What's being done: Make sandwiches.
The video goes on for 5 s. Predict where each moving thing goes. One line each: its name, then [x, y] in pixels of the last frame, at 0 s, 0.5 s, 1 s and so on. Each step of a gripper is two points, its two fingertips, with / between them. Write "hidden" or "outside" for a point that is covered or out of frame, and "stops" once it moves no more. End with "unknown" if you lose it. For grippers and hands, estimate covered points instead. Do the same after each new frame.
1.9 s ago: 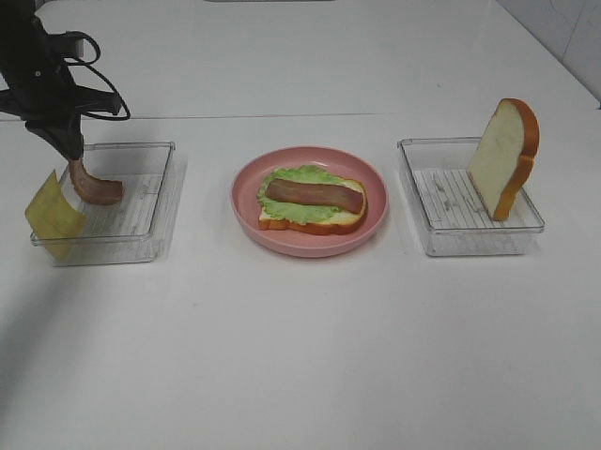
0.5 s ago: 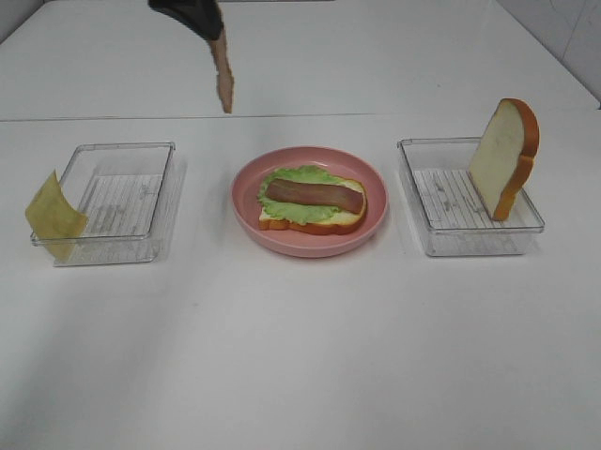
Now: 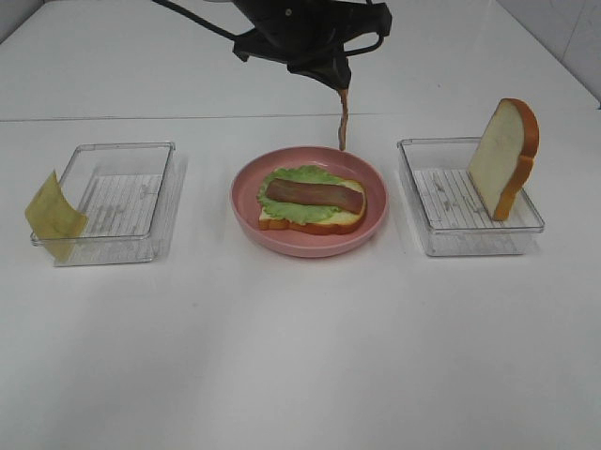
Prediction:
bacon strip: [344, 112] [338, 143] [332, 174] [316, 186] [307, 193] stops
left gripper: [340, 90]/[346, 89] [333, 126]/[339, 125] [326, 161]/[332, 161] [290, 173]/[314, 176] [253, 177]/[321, 186] [216, 134]/[296, 153] [69, 106]/[163, 127] [20, 140]/[99, 155] [4, 166]/[76, 177] [10, 185]/[81, 195] [17, 205]/[86, 213]

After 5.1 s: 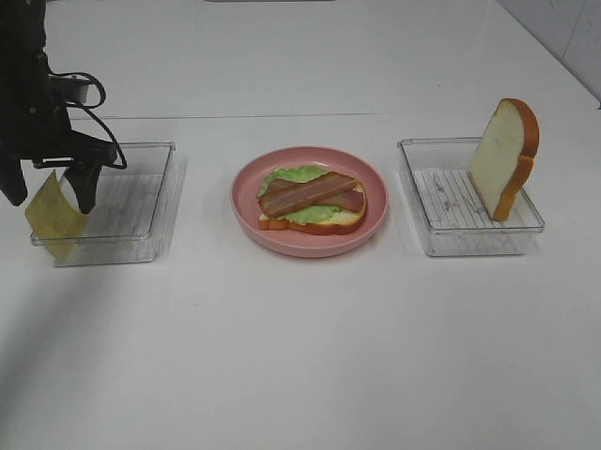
yellow cheese slice: [55, 216] [55, 216] [58, 217] [57, 203] [62, 136] [148, 85] [293, 134] [333, 163] [325, 171] [319, 174] [315, 185]
left gripper: [18, 205]/[86, 213] [31, 206]/[74, 212] [45, 208]/[61, 210] [47, 195]/[53, 197] [48, 127]/[54, 128] [135, 77]/[140, 79] [282, 127]/[287, 130] [323, 157]/[328, 160] [314, 166]/[318, 169] [306, 170]/[311, 173] [298, 180]/[303, 183]

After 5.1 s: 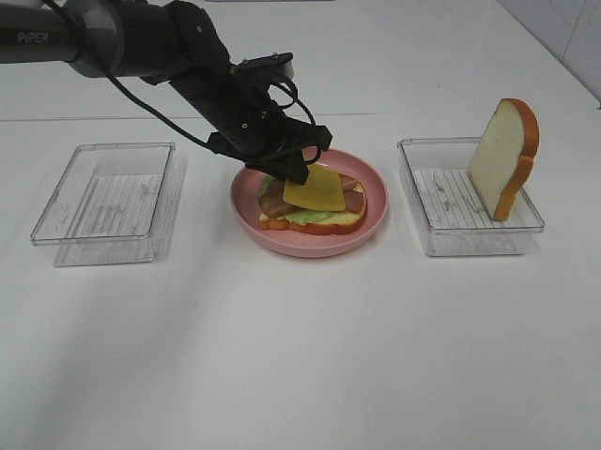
left gripper: [296, 182]/[301, 185] [243, 148]/[310, 160] [167, 99]/[237, 117] [0, 66]/[61, 80] outside outside outside outside outside outside outside

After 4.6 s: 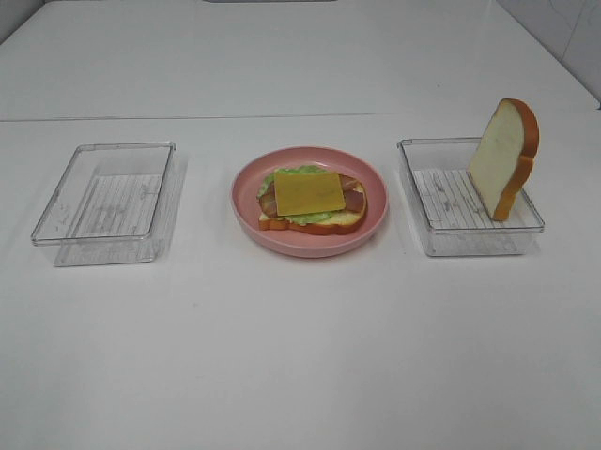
white bread slice: [503, 158] [503, 158] [503, 158] [503, 158] [503, 158] [503, 158] [503, 158] [503, 158] [503, 158] [500, 159] [486, 146]
right gripper: outside outside outside outside [566, 83]/[599, 96] [540, 89]/[599, 101] [500, 107]/[583, 119] [476, 131]/[551, 142] [483, 142]/[535, 148] [498, 147]/[524, 146] [485, 134]/[509, 133]

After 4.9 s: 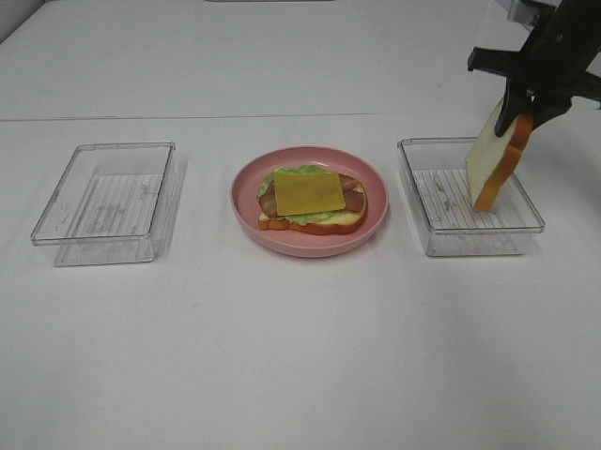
white bread slice: [500, 147] [432, 140] [364, 133] [308, 134] [298, 162] [299, 169] [308, 179] [313, 185] stops
right gripper: [498, 136]/[522, 134] [434, 129]/[456, 131] [370, 121]/[391, 128] [317, 122]/[335, 132] [307, 150]/[325, 159] [308, 156]/[330, 168] [319, 154]/[365, 177] [382, 125]/[452, 141] [472, 100]/[553, 107] [521, 109]/[599, 116] outside

